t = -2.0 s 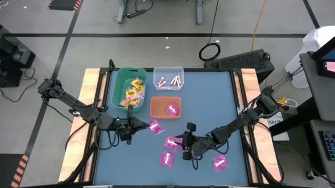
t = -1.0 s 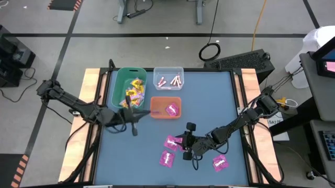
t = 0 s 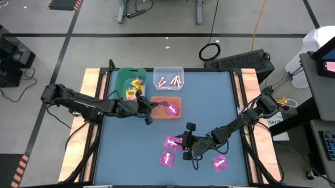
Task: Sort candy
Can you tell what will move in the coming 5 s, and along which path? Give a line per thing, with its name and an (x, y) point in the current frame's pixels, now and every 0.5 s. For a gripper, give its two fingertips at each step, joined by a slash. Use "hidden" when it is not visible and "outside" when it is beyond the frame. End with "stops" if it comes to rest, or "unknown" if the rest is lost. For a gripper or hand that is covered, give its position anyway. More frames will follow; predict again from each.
pink candy packet: (182, 144) (184, 144) (184, 143) (184, 142) (184, 141) (186, 139) (188, 136) (188, 136) (188, 137) (187, 137) (185, 132)
robot's left gripper: (158, 103)/(158, 103) (160, 105)/(160, 105) (160, 105)/(161, 108) (163, 106)/(164, 110) (164, 107)/(165, 111) (169, 119)/(169, 123) (171, 134)/(170, 139) (182, 135)/(181, 143) (183, 135)/(182, 138) (183, 137)/(183, 137) (179, 129)/(179, 129)
robot's right gripper: (175, 141)/(175, 137) (180, 145)/(181, 141) (190, 152)/(192, 145) (190, 150)/(192, 143) (190, 146)/(190, 146) (189, 143)/(189, 143) (188, 139)/(188, 139) (188, 138)/(188, 138) (188, 138)/(188, 138) (188, 138)/(188, 138) (189, 140)/(190, 135)

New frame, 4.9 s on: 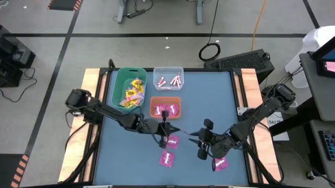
pink candy packet: (185, 132) (185, 131) (184, 129) (185, 138) (185, 140) (185, 140) (185, 140) (186, 137) stops
robot's left gripper: (180, 130)/(180, 130) (178, 128)/(178, 129) (178, 128)/(178, 128) (173, 123)/(173, 131) (171, 128)/(171, 136) (174, 128)/(173, 136) (174, 128)/(173, 136) (178, 135)/(177, 143) stops
robot's right gripper: (189, 139)/(190, 135) (188, 137)/(190, 132) (189, 134)/(189, 134) (186, 133)/(186, 133) (191, 144)/(192, 141) (190, 149)/(191, 142) (190, 145)/(190, 145) (189, 143)/(189, 143) (189, 139)/(189, 139) (190, 138)/(191, 136) (189, 142)/(191, 135)

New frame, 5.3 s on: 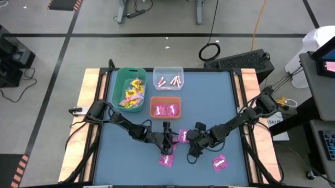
pink candy packet: (184, 136) (184, 137) (184, 138) (184, 138) (184, 139) (185, 139) (185, 138) (187, 136) (189, 133) (191, 129) (194, 124)
robot's left gripper: (179, 135)/(178, 142) (178, 135)/(178, 142) (179, 137)/(178, 144) (178, 139)/(176, 146) (179, 142)/(177, 149) (180, 142)/(179, 146) (181, 139)/(181, 140) (184, 140)/(184, 140) (184, 140)/(184, 140) (180, 130)/(180, 137) (173, 124)/(174, 131)
robot's right gripper: (189, 142)/(190, 137) (190, 141)/(190, 141) (189, 143)/(189, 143) (188, 148)/(188, 148) (190, 145)/(190, 142) (189, 147)/(190, 140) (192, 148)/(193, 140) (191, 143)/(193, 136) (191, 138)/(192, 138) (191, 136)/(191, 136) (201, 125)/(201, 125)

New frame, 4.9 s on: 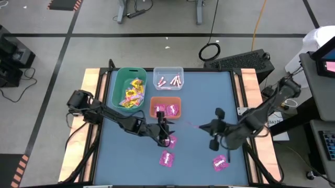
pink candy packet: (193, 125) (197, 118) (197, 118) (197, 119) (194, 125) (190, 119) (181, 106) (176, 104) (175, 104) (173, 106) (172, 108)
robot's left gripper: (174, 123)/(175, 131) (171, 130)/(170, 138) (169, 135)/(169, 143) (169, 135)/(169, 143) (169, 135)/(168, 143) (167, 135)/(167, 143) (164, 134)/(164, 141) (164, 136)/(163, 143) stops
robot's right gripper: (199, 127)/(199, 127) (202, 123)/(202, 123) (203, 121)/(203, 121) (202, 121)/(202, 121) (199, 125)/(199, 125) (197, 123)/(197, 123) (186, 110)/(186, 110) (180, 106)/(180, 106) (179, 107)/(179, 107) (178, 108)/(178, 108) (176, 109)/(177, 108)

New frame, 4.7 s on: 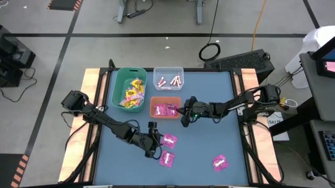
robot's right gripper: (176, 110)/(176, 110) (176, 111)/(177, 108) (187, 137)/(187, 132) (179, 143)/(179, 139) (175, 141)/(176, 135) (175, 140)/(176, 136) (175, 140)/(175, 140) (176, 138)/(176, 138) (178, 139)/(178, 139) (178, 142)/(179, 134) (178, 139)/(178, 138)

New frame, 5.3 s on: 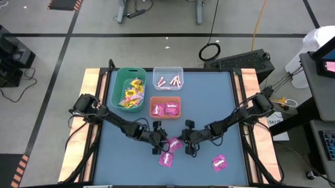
pink candy packet: (174, 144) (174, 144) (175, 143) (175, 138) (176, 129) (171, 114) (169, 115) (166, 126) (166, 124) (165, 112) (165, 101)
robot's left gripper: (168, 135)/(168, 142) (168, 136)/(167, 143) (169, 140)/(169, 143) (168, 137)/(168, 137) (168, 130)/(168, 130) (164, 115)/(164, 115) (162, 113)/(162, 113) (160, 123)/(160, 123) (160, 122)/(160, 122) (160, 108)/(160, 108) (160, 108)/(160, 108)
robot's right gripper: (178, 138)/(178, 138) (177, 138)/(177, 138) (177, 137)/(177, 137) (180, 136)/(180, 133) (183, 135)/(184, 130) (184, 140)/(185, 134) (184, 138)/(185, 132) stops

